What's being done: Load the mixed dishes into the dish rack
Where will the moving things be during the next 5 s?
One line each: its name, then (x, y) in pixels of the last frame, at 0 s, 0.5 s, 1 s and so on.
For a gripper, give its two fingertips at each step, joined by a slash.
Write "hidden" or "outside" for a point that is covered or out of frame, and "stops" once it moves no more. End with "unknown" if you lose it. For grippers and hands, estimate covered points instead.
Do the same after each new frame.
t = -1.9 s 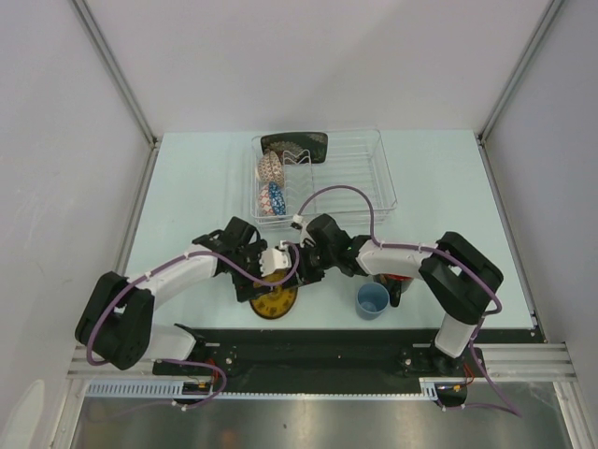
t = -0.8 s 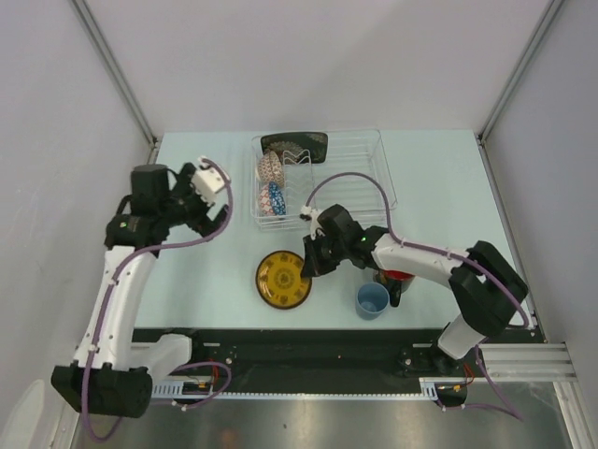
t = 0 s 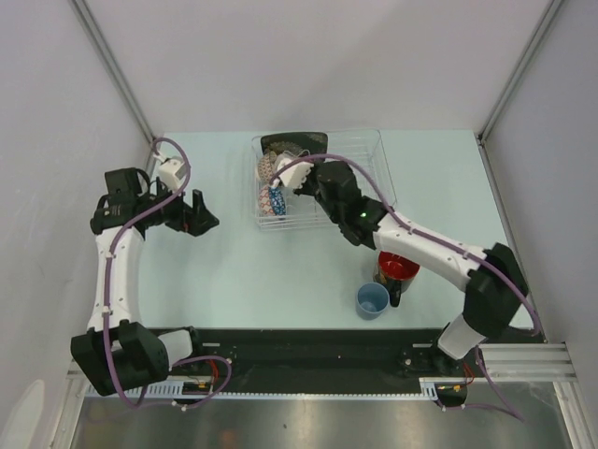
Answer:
robot's left gripper: (194, 210)/(218, 220) (195, 206)/(219, 216) (196, 206)/(219, 216) (196, 205)/(220, 215) (197, 205)/(221, 214) (205, 205)/(227, 215) (205, 205)/(227, 215) (204, 201)/(227, 213) stops
robot's right gripper: (316, 161)/(316, 161) (313, 175)/(313, 175) (313, 182)/(313, 182) (310, 188)/(311, 185) (313, 186)/(321, 171) (387, 156)/(408, 149) (393, 186)/(412, 182) (391, 207)/(410, 205) (394, 219)/(416, 218) (368, 255)/(388, 250) (374, 269)/(394, 265)

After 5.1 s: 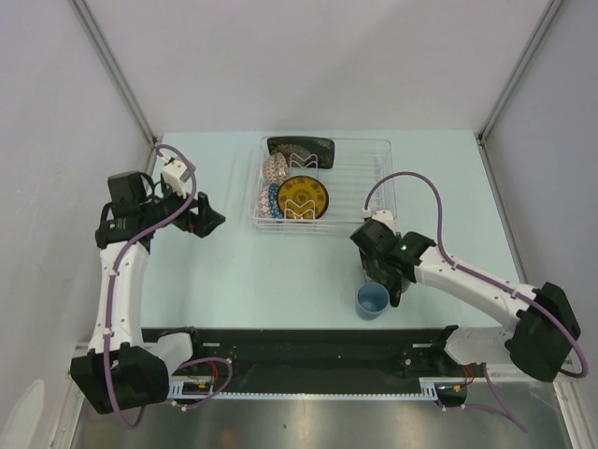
black skull mug with red interior: (396, 269) (394, 270) (397, 256) (373, 211) (307, 163) (300, 147) (284, 157) (276, 149) (271, 141) stops
robot's left gripper: (200, 203)/(224, 217) (200, 203)/(225, 218) (202, 203)/(225, 217) (207, 159)/(229, 176) (263, 201)/(261, 214) (271, 201)/(276, 212) (281, 188)/(291, 197) (278, 182)/(287, 186) (282, 182)/(284, 182) (279, 188)/(281, 188) (274, 185)/(276, 185)
robot's right gripper: (373, 272)/(392, 268) (375, 272)/(380, 271) (382, 260)/(386, 260) (369, 197)/(372, 197) (293, 164)/(295, 163) (296, 146)/(296, 145) (277, 154)/(277, 153) (270, 145)/(270, 145) (264, 142)/(264, 141) (265, 156)/(263, 154) (283, 168)/(278, 160)

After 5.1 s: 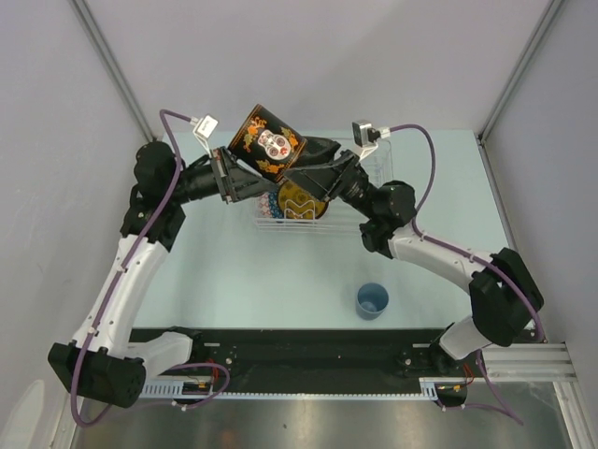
black skull mug with red interior: (267, 143) (289, 140) (350, 161) (364, 158) (367, 167) (368, 173) stops
blue plastic cup: (372, 300) (372, 300) (372, 300) (372, 300) (372, 300) (372, 300) (372, 300) (372, 300) (372, 300) (371, 300) (364, 288)
robot's left gripper: (273, 183)/(275, 183) (281, 170)/(285, 172) (334, 191)/(338, 193) (353, 178)/(357, 180) (351, 181)/(355, 184) (349, 193)/(352, 196) (347, 191)/(357, 198) (347, 156)/(370, 173) (304, 157)/(330, 177) (280, 198)/(305, 217) (272, 194)/(297, 212)
robot's right gripper: (285, 169)/(280, 161) (332, 180)/(334, 167) (385, 182)/(406, 180) (396, 198)/(421, 201) (406, 199)/(430, 205) (406, 203)/(430, 209) (404, 205)/(427, 210) (398, 212)/(422, 218) (347, 286)/(369, 279) (351, 307)/(373, 297) (353, 307)/(361, 302)

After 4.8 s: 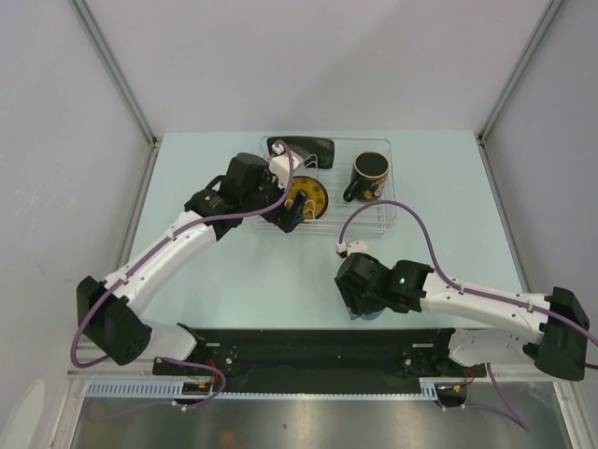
blue plastic cup: (370, 300) (357, 275) (335, 203) (321, 189) (310, 188) (305, 182) (324, 173) (350, 196) (356, 201) (354, 207) (351, 208)
robot's left gripper: (279, 198)/(303, 217) (258, 184)/(283, 198) (278, 187)/(281, 188) (297, 191)/(290, 194) (306, 200)/(298, 201) (308, 198)/(305, 198) (320, 156)/(334, 168) (344, 198)/(355, 215) (341, 194)/(351, 213) (340, 201)/(349, 220) (336, 201)/(345, 220)
robot's right gripper: (350, 308)/(368, 299) (355, 293)/(355, 293) (346, 195)/(346, 195) (332, 184)/(332, 184) (321, 184)/(321, 184) (313, 185)/(313, 185) (376, 184)/(386, 191) (397, 210)/(416, 219) (399, 221)/(418, 231) (405, 213)/(425, 225) (390, 212)/(415, 221)

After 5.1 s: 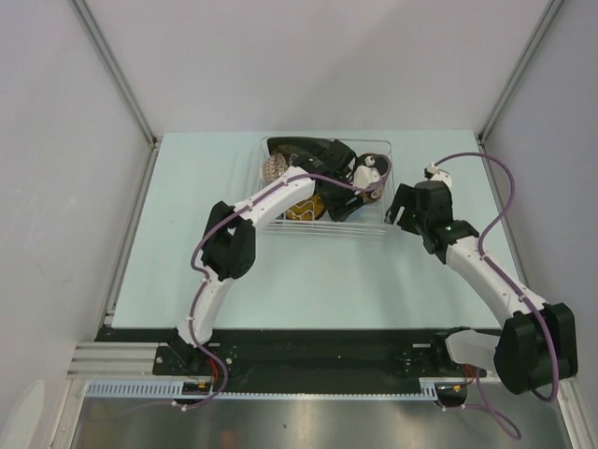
yellow patterned plate: (303, 200) (301, 203) (298, 215) (297, 219) stops
black skull mug with red interior: (370, 179) (369, 184) (370, 200) (370, 206) (370, 210) stops
blue plastic cup: (350, 208) (348, 214) (344, 229) (358, 236) (361, 241) stops
clear wire dish rack: (323, 187) (323, 191) (323, 203) (323, 207) (322, 211) stops
dark rectangular plate: (301, 152) (302, 156) (304, 166) (304, 170) stops
brown patterned bowl: (275, 169) (275, 172) (277, 180) (277, 183) stops
blue and red patterned bowl: hidden (269, 207) (266, 214) (265, 217) (264, 218) (263, 220) (263, 220) hidden (263, 220) stops
robot's left gripper: (335, 201)/(345, 220) (332, 205)/(341, 224) (326, 221)/(334, 242) (351, 228)/(356, 250) (341, 233)/(343, 256) (342, 231)/(344, 258) (345, 229)/(347, 257) (339, 212)/(344, 245) (192, 169)/(221, 187) (203, 197)/(230, 211) (213, 208)/(238, 223)
robot's right gripper: (388, 213)/(414, 221) (377, 224)/(403, 229) (374, 246)/(401, 249) (389, 238)/(416, 245) (395, 245)/(421, 253) (395, 249)/(421, 257) (394, 249)/(420, 258) (393, 248)/(420, 257) (395, 236)/(421, 245) (408, 225)/(435, 236) (397, 228)/(423, 237)

